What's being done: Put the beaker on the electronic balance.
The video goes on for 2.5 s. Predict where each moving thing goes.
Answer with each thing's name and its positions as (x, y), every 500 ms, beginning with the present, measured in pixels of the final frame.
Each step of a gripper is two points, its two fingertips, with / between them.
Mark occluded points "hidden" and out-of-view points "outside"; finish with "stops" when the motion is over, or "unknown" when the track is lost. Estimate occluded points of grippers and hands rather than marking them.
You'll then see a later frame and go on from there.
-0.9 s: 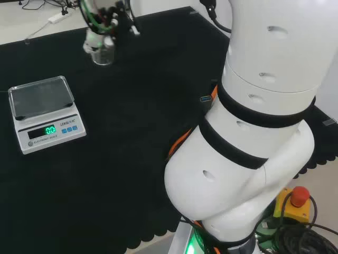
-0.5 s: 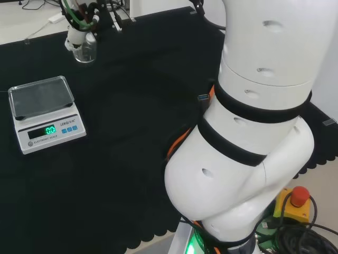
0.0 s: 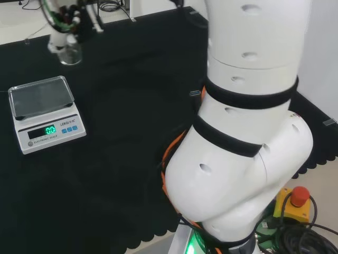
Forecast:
clear glass beaker: (69, 51) (51, 67) (38, 80) (39, 83) (38, 86) (36, 88)
robot gripper: (53, 50)/(74, 44) (35, 66)/(54, 59) (21, 79)/(39, 73) (23, 83)/(40, 76) (22, 86)/(37, 79) (19, 88)/(33, 81)

